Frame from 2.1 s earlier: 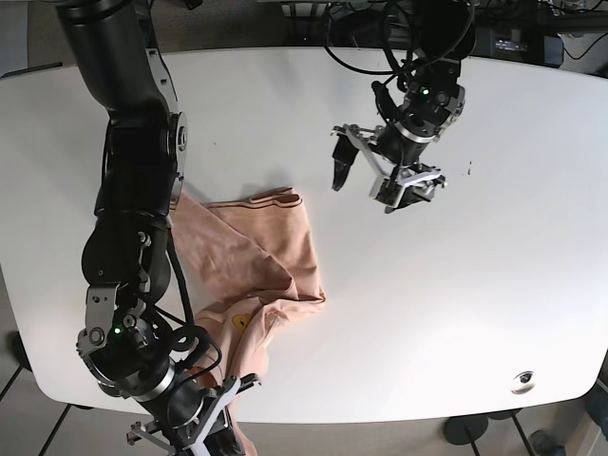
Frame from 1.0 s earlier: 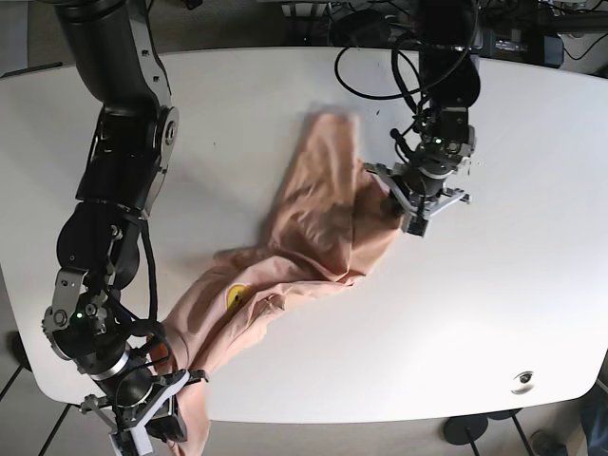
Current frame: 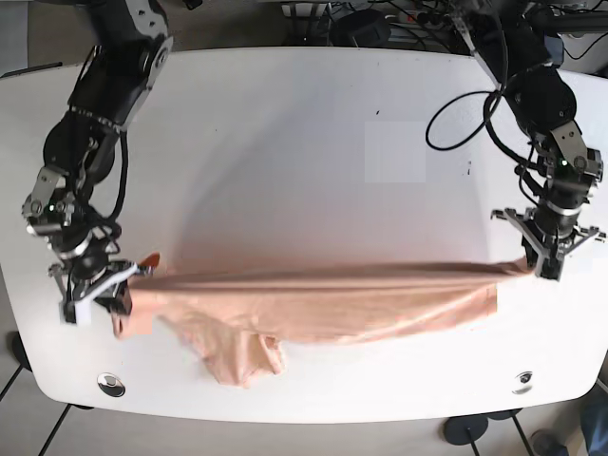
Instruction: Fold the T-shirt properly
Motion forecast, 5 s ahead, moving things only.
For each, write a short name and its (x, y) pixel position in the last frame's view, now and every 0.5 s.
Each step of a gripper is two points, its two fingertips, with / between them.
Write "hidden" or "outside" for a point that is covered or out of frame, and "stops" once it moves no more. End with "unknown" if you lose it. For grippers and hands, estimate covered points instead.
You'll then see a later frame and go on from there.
peach T-shirt: (309, 309) (318, 207) (318, 195) (317, 189) (318, 188) (321, 189) (323, 189) stops
robot's left gripper: (540, 271)/(537, 270) (537, 163)/(534, 163) (551, 152)/(522, 145) (541, 168)/(514, 162) (534, 167)/(507, 161) (563, 197)/(536, 199) (539, 221)/(503, 227) (524, 223)/(491, 229) (526, 230)/(493, 234) (513, 265)/(483, 272) (480, 247)/(478, 247)
robot's right gripper: (123, 310)/(119, 309) (143, 153)/(141, 152) (155, 144)/(131, 139) (150, 198)/(122, 194) (172, 224)/(145, 222) (184, 217)/(182, 217) (185, 217)/(183, 217) (186, 217)/(183, 217) (190, 217)/(188, 217) stops

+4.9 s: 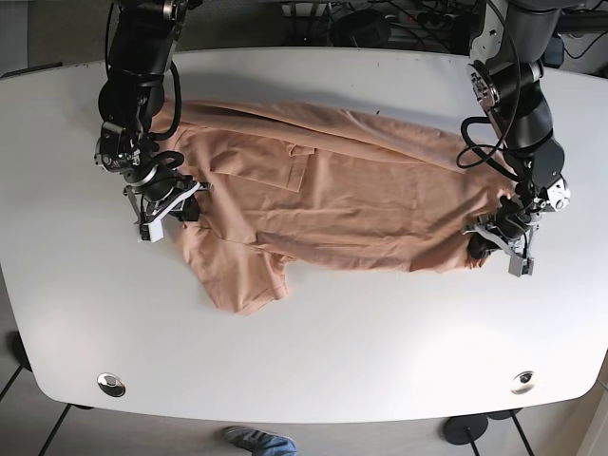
peach T-shirt: (326, 195) (325, 180) (324, 333) (327, 378) (336, 260) (338, 206) (335, 195) (337, 192) (339, 190) (342, 188) (343, 186)
robot's left gripper: (481, 258)/(480, 258) (502, 253)/(500, 253) (523, 442)/(521, 442) (548, 398)/(547, 398) (550, 193)/(549, 193) (547, 126)/(546, 126) (556, 125)/(531, 122) (539, 230)/(512, 224) (536, 244)/(509, 242) (569, 246)/(535, 255) (528, 255)/(498, 265)
robot's right gripper: (191, 217)/(189, 217) (176, 236)/(174, 237) (141, 438)/(139, 438) (143, 386)/(140, 386) (180, 171)/(177, 172) (184, 122)/(182, 123) (175, 121)/(144, 121) (160, 228)/(128, 225) (175, 261)/(146, 258) (199, 253)/(197, 253) (199, 253)/(197, 253)

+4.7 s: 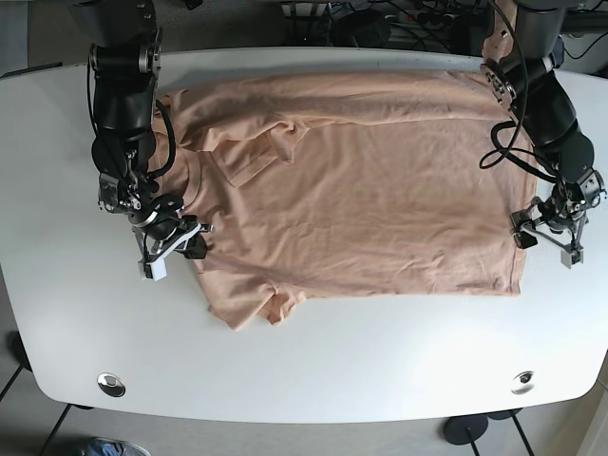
peach T-shirt: (344, 188) (343, 184) (345, 166) (349, 259) (353, 432) (331, 245) (340, 220) (340, 207) (339, 206) (335, 183) (338, 173)
robot's left gripper: (555, 242)/(524, 253) (496, 260)/(495, 260) (519, 219)/(517, 219) (538, 388)/(536, 388) (573, 448)/(572, 448) (524, 208)/(522, 207) (546, 153)/(545, 153) (584, 175)/(553, 172) (541, 129)/(519, 127) (536, 106)/(530, 106) (556, 125)/(534, 121)
robot's right gripper: (199, 253)/(197, 253) (198, 253)/(196, 253) (176, 206)/(174, 207) (154, 364)/(152, 364) (117, 448)/(114, 448) (163, 197)/(161, 197) (172, 143)/(170, 143) (171, 147)/(135, 154) (157, 128)/(130, 131) (142, 99)/(139, 99) (180, 118)/(141, 129)

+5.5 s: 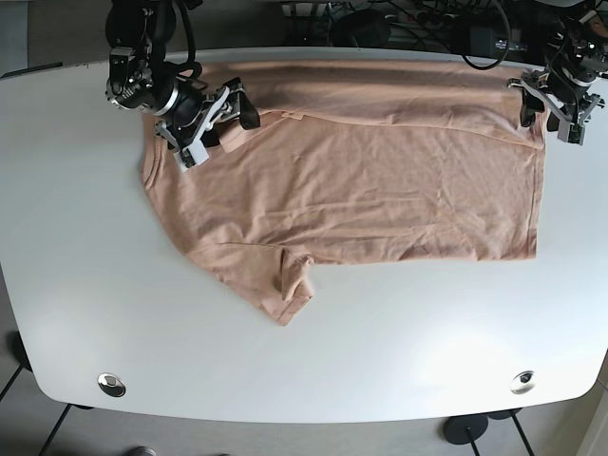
peach T-shirt: (338, 173) (338, 173) (338, 173) (338, 173) (338, 173) (339, 173) (342, 172) (342, 172) (340, 172) (341, 162) (342, 153)
robot's left gripper: (551, 135)/(529, 131) (551, 135)/(529, 131) (554, 131)/(532, 127) (551, 139)/(528, 134) (554, 156)/(531, 151) (557, 165)/(534, 161) (565, 185)/(542, 181) (565, 244)/(535, 254) (525, 256)/(508, 264) (526, 270)/(524, 270) (533, 247)/(530, 246)
robot's right gripper: (252, 131)/(216, 144) (235, 151)/(233, 151) (233, 201)/(229, 203) (206, 236)/(169, 246) (209, 253)/(176, 256) (216, 255)/(185, 256) (214, 251)/(201, 251) (209, 250)/(207, 250) (209, 250)/(206, 250) (194, 262)/(191, 262) (185, 232)/(182, 233)

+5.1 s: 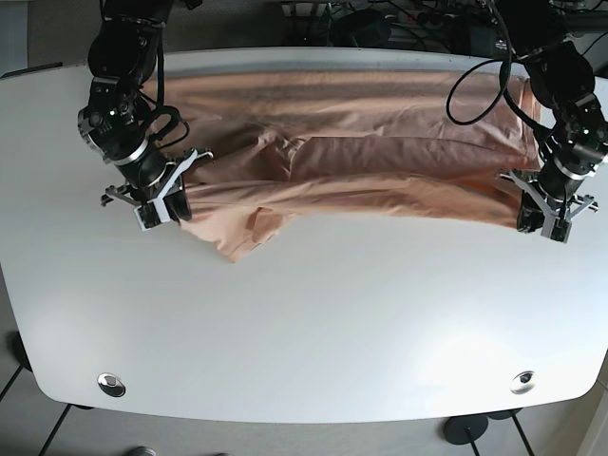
peach T-shirt: (342, 151) (336, 137) (331, 123) (331, 123) (329, 122) (327, 118) (327, 118) (326, 162) (323, 181) (322, 181) (294, 181)
robot's left gripper: (528, 238)/(526, 237) (541, 165)/(539, 164) (562, 165)/(534, 158) (520, 140)/(503, 135) (517, 133)/(502, 129) (517, 134)/(503, 130) (517, 135)/(503, 130) (512, 178)/(499, 176) (561, 193)/(529, 194) (523, 176)/(495, 177) (466, 191)/(462, 189)
robot's right gripper: (184, 220)/(181, 221) (176, 134)/(173, 135) (192, 150)/(153, 158) (248, 183)/(213, 194) (225, 191)/(223, 192) (161, 137)/(142, 138) (204, 124)/(193, 126) (193, 166)/(187, 167) (192, 177)/(185, 177) stops

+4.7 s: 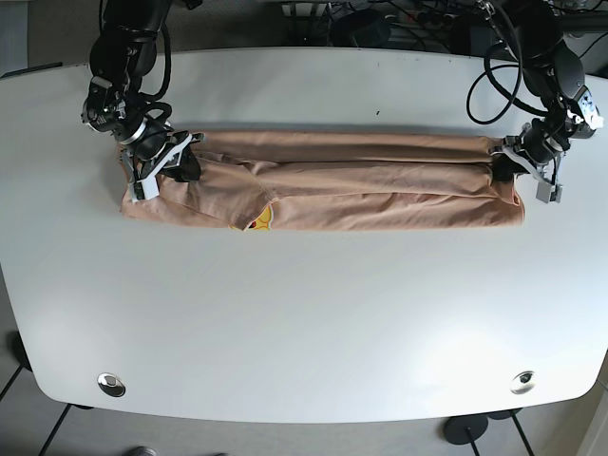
peach T-shirt: (321, 181) (275, 181) (269, 181) (268, 181) (267, 181) (277, 181) (300, 188) (325, 191) (342, 190) (342, 184) (342, 183)
robot's left gripper: (504, 174)/(501, 174) (390, 187)/(387, 185) (351, 207)/(328, 192) (357, 224)/(332, 207) (406, 195)/(402, 194) (405, 192)/(402, 190) (403, 191)/(400, 190) (403, 192)/(399, 190) (402, 191)/(399, 190) (443, 206)/(439, 205) (534, 172)/(530, 171)
robot's right gripper: (191, 175)/(185, 175) (191, 175)/(185, 176) (192, 175)/(185, 175) (184, 191)/(178, 192) (116, 183)/(100, 171) (174, 177)/(171, 176) (239, 202)/(234, 204) (340, 195)/(335, 197) (344, 216)/(340, 217) (375, 204)/(345, 221) (332, 165)/(308, 174)

